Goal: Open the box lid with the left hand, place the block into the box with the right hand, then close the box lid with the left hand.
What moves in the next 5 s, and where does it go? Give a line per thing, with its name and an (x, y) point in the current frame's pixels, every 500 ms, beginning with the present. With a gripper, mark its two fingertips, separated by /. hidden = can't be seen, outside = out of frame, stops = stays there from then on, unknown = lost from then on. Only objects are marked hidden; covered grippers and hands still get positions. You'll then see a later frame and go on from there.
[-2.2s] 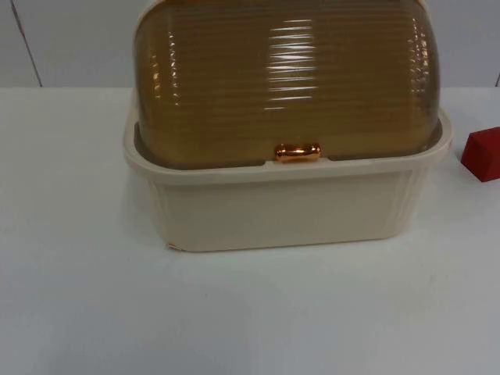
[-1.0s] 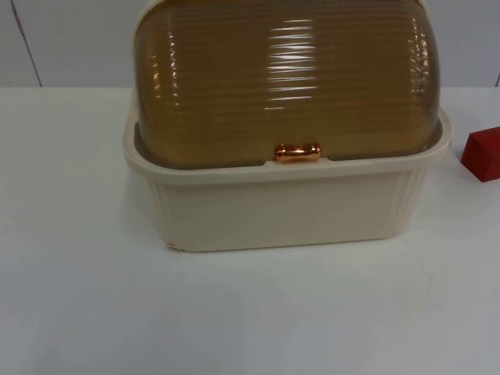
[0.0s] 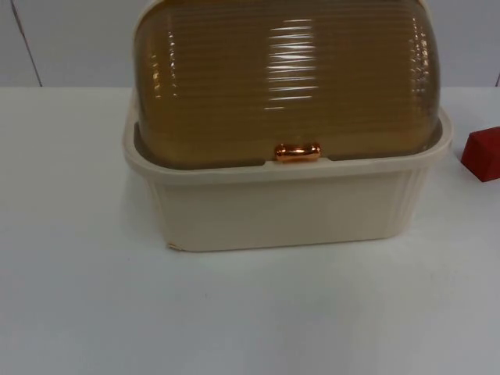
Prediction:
robot's left gripper: outside outside outside/(24, 17) (195, 15)/(205, 146) (285, 77)/(290, 188) (318, 142)/(319, 199) (310, 170)/(310, 170) (324, 174)/(324, 174) (304, 163)/(304, 164) (300, 168)/(300, 168) (289, 163)/(289, 163)

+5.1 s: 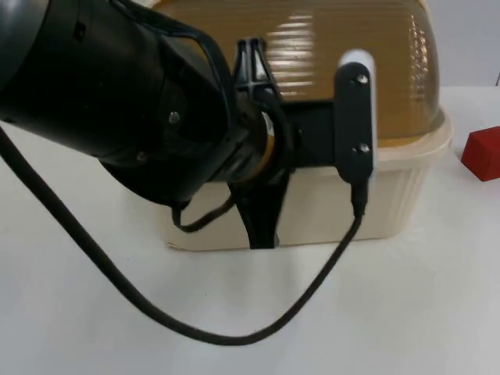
amber translucent ribbed box lid: (286, 71) (284, 54) (283, 37) (282, 27) stops
robot's left gripper: (280, 156)/(280, 156) (283, 138)/(283, 138) (299, 38)/(299, 38) (293, 37)/(293, 37) outside outside stops

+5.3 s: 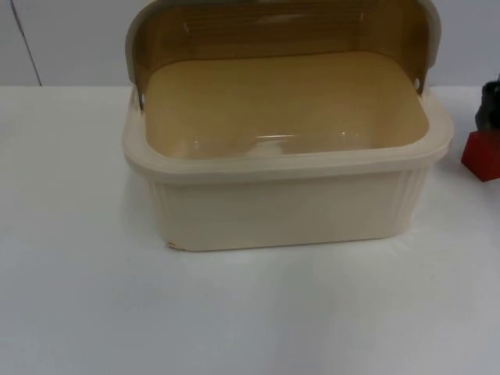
red block: (487, 154) (490, 153) (492, 152) hidden hidden hidden (393, 70) (354, 98) (324, 93) (300, 126) (286, 146)
robot's right gripper: (490, 121)/outside (482, 153)/outside (495, 141)/outside outside outside outside (378, 68)/(419, 55) (354, 93)/(390, 82) (318, 93)/(351, 83) (305, 98)/(362, 83) (311, 105)/(371, 88)

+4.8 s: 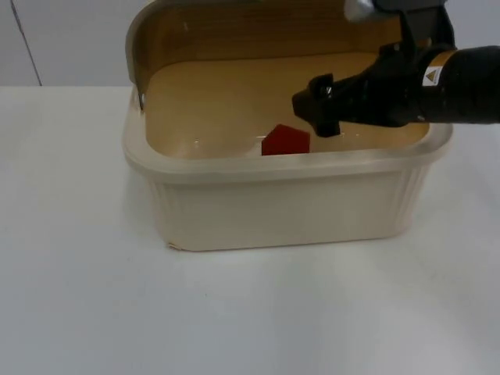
robot's right gripper: (305, 106)/(365, 89) (334, 98)/(398, 76) (415, 4)/outside outside stops

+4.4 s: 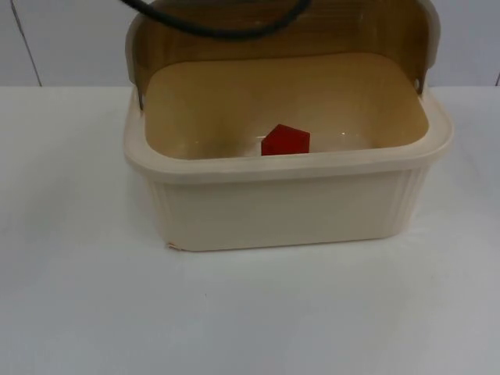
amber translucent ribbed box lid: (282, 27) (282, 27) (282, 27) (282, 27) (283, 23) (285, 37) (286, 73) (286, 81) stops
robot's left gripper: outside outside outside outside outside (293, 39)/(293, 39) (308, 150)/(308, 150) outside outside stops

